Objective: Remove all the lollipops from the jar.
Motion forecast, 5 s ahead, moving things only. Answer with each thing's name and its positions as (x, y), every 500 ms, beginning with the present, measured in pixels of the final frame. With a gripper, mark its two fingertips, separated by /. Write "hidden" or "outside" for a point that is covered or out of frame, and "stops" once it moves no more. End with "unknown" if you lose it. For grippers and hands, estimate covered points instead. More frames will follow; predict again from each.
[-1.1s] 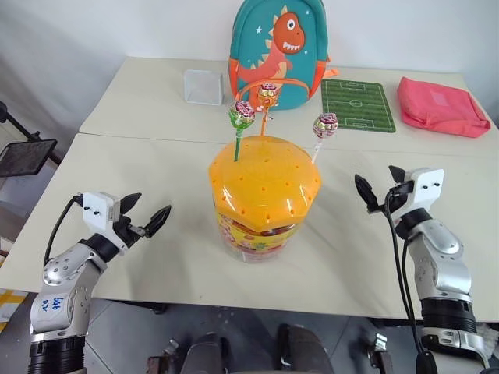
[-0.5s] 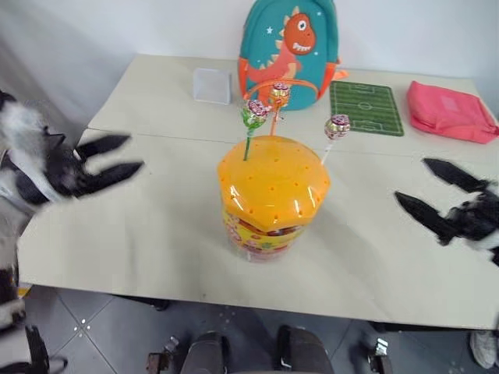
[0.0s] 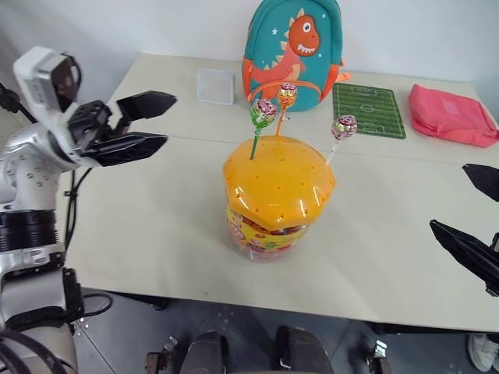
green lollipop: (260, 125) (262, 125) (257, 124) (211, 155) (156, 198) (136, 216) hidden hidden hidden (129, 199) (134, 197)
orange lollipop: (285, 105) (287, 105) (285, 105) (281, 106) (280, 105) (280, 105) (280, 105) (281, 105) (236, 87) (159, 56) (107, 199)
left gripper: (177, 99)/(168, 138) (253, 116)/(243, 161) (258, 132)/(260, 139) (213, 162)/(215, 167) (156, 203)/(159, 206) (151, 196)/(163, 205) (208, 154)/(219, 166) (265, 113)/(275, 128) (239, 95)/(242, 103) (170, 65)/(172, 69) (107, 206)/(111, 210)
right gripper: (462, 167)/(430, 222) (426, 150)/(394, 212) (430, 165)/(398, 221) (421, 171)/(395, 227) (406, 175)/(388, 230) (408, 176)/(392, 231) (429, 171)/(410, 226) (450, 166)/(428, 222) (442, 158)/(422, 216) (417, 150)/(405, 211) (380, 162)/(373, 221)

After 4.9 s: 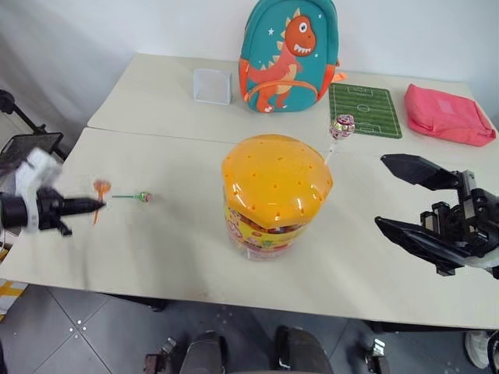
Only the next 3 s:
orange lollipop: (100, 198) (138, 201) (160, 201) (155, 203) stops
pink lollipop with white stick: (339, 135) (334, 136) (334, 136) (327, 134) (331, 137) (388, 168) (458, 216)
left gripper: (104, 202)/(106, 204) (121, 224)/(132, 234) (119, 139)/(120, 163) (161, 150)/(164, 186) (162, 157)/(164, 196) (180, 177)/(177, 219) (198, 204)/(190, 248)
right gripper: (380, 158)/(374, 219) (377, 175)/(370, 228) (365, 157)/(358, 196) (324, 146)/(306, 175) (308, 151)/(306, 160) (375, 184)/(372, 188) (457, 228)/(453, 231)

